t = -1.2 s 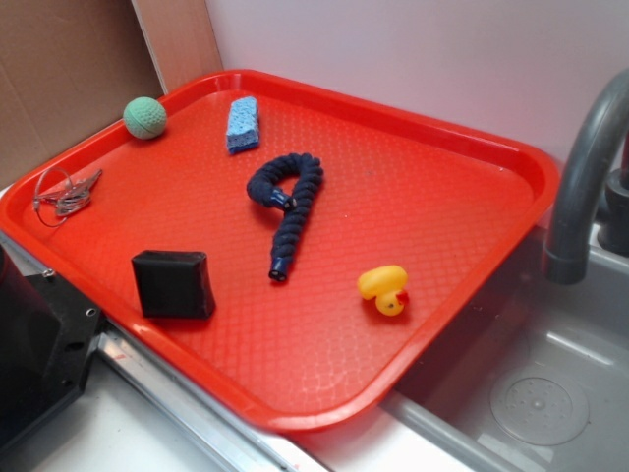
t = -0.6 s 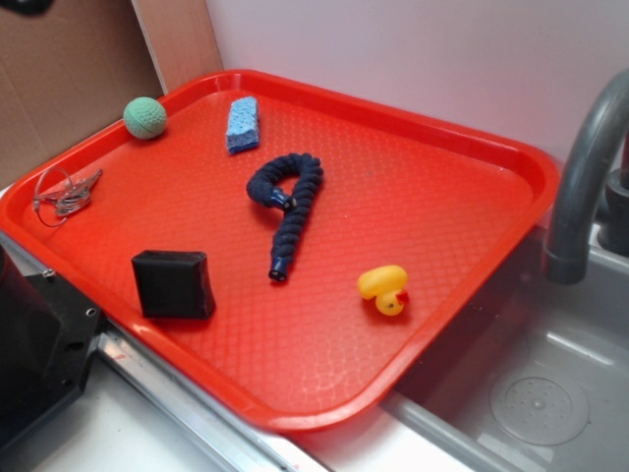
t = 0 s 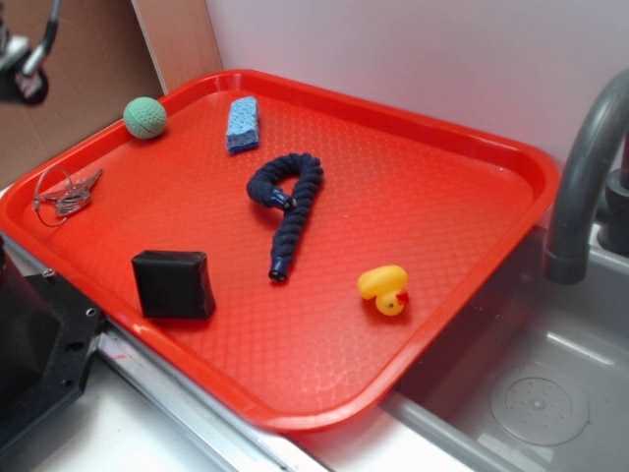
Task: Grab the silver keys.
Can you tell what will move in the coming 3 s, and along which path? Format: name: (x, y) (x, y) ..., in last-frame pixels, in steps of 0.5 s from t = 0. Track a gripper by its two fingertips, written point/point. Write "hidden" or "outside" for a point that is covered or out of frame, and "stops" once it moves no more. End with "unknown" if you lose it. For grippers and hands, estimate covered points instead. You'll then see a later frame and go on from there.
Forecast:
silver keys on a wire ring: (67, 197) (67, 197) (67, 197) (69, 197) (72, 197) (74, 143) (74, 54)
robot's right gripper: outside/(24, 93) (24, 131)/(79, 148) (43, 169)/(94, 188) (52, 199)/(89, 213) (79, 204)/(95, 211) (91, 173)/(103, 180) (80, 24)/(93, 24)

